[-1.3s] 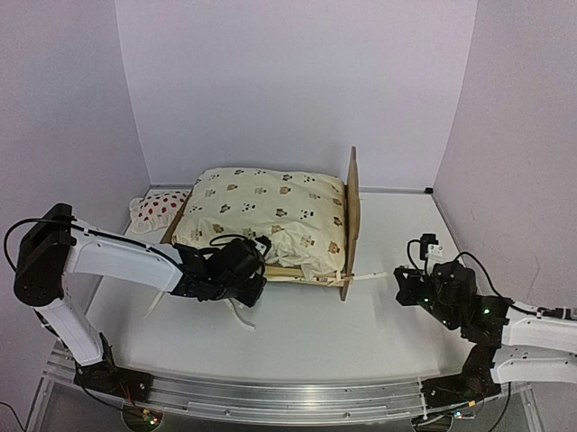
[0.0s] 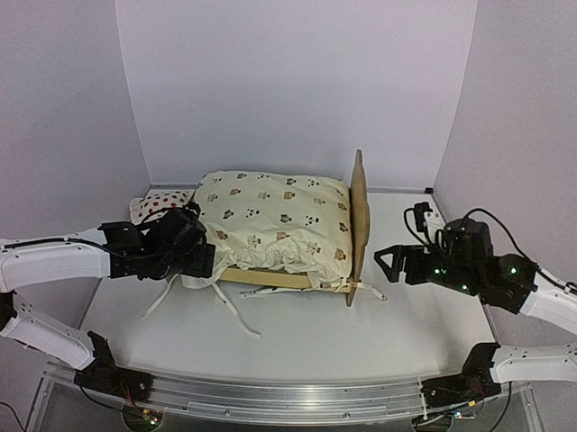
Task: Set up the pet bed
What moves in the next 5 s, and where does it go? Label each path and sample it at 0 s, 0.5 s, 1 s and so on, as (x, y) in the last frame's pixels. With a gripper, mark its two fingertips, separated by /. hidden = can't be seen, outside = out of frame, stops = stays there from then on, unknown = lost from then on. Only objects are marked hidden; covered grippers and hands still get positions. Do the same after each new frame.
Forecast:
white ruffled pillow with red dots: (162, 211) (162, 211) (162, 211) (162, 211) (163, 211) (165, 207) (168, 203) (209, 163) (264, 197) (294, 223) (304, 221)
wooden pet bed frame: (278, 239) (285, 238) (292, 237) (299, 238) stops
cream bear-print mattress with ties: (270, 226) (275, 227) (281, 227) (287, 229) stops
robot's left gripper: (179, 251)/(211, 257) (152, 214)/(186, 215) (158, 201)/(191, 201) (147, 196)/(173, 188) (151, 213)/(169, 196) (164, 214)/(167, 210) (167, 197)/(167, 197) (200, 164)/(200, 164) (268, 204)/(268, 204) (284, 221)/(284, 221) (255, 209)/(277, 218)
robot's right gripper: (377, 256)/(407, 254) (345, 239)/(376, 239) (382, 227)/(393, 224) (402, 206)/(438, 201) (406, 230)/(443, 225) (408, 236)/(444, 230) (408, 235)/(444, 229) (389, 225)/(419, 215) (323, 212)/(349, 211) (307, 215)/(322, 218) (318, 219)/(319, 219)

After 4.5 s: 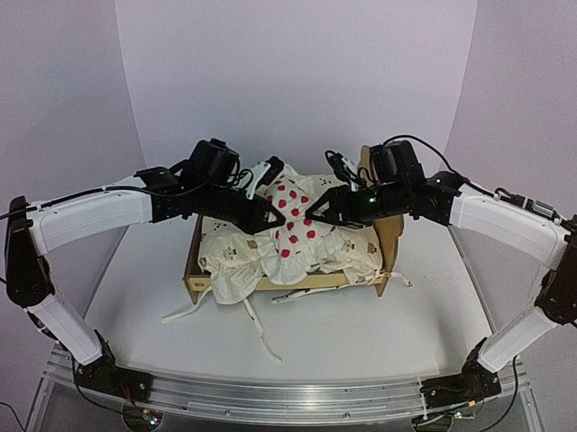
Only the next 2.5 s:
white ruffled pillow with red dots: (296, 225) (304, 221) (317, 201) (324, 194) (330, 200) (332, 201)
robot's left gripper: (284, 222)/(284, 222) (250, 206)/(275, 216) (215, 197)/(245, 205) (216, 215)/(245, 223) (215, 217)/(243, 226) (202, 218)/(234, 226)
robot's right gripper: (307, 215)/(321, 218) (320, 218)/(321, 218) (340, 188)/(340, 188) (340, 195)/(341, 195) (335, 193)/(362, 189) (338, 174)/(373, 176)

